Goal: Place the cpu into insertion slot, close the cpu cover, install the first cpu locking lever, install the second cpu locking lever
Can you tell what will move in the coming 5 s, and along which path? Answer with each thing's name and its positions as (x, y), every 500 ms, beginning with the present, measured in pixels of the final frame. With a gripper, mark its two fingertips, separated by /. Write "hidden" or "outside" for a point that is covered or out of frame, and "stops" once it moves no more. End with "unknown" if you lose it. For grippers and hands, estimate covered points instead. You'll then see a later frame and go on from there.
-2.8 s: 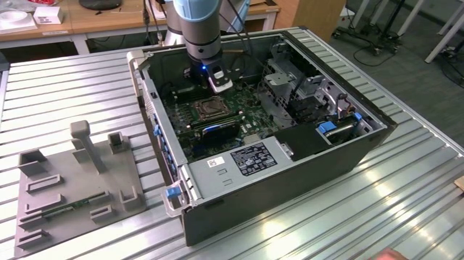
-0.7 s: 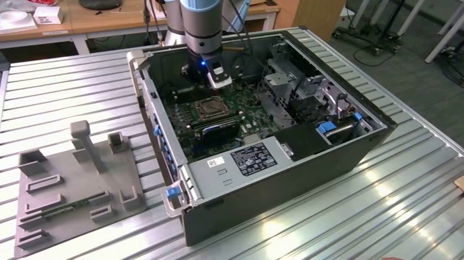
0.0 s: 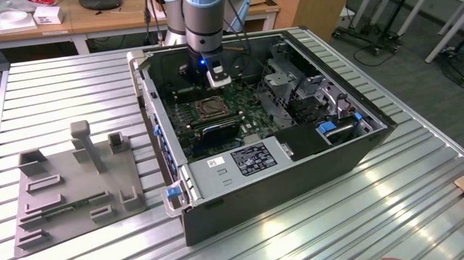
gripper: (206, 95)/(206, 95) (204, 96)/(204, 96) (204, 97)/(204, 97) (204, 97)/(204, 97) (203, 97)/(203, 97) (203, 98)/(203, 98) (203, 99)/(203, 99) (205, 103)/(205, 103) (206, 105)/(206, 105) (208, 104)/(208, 104) (211, 104)/(211, 104)

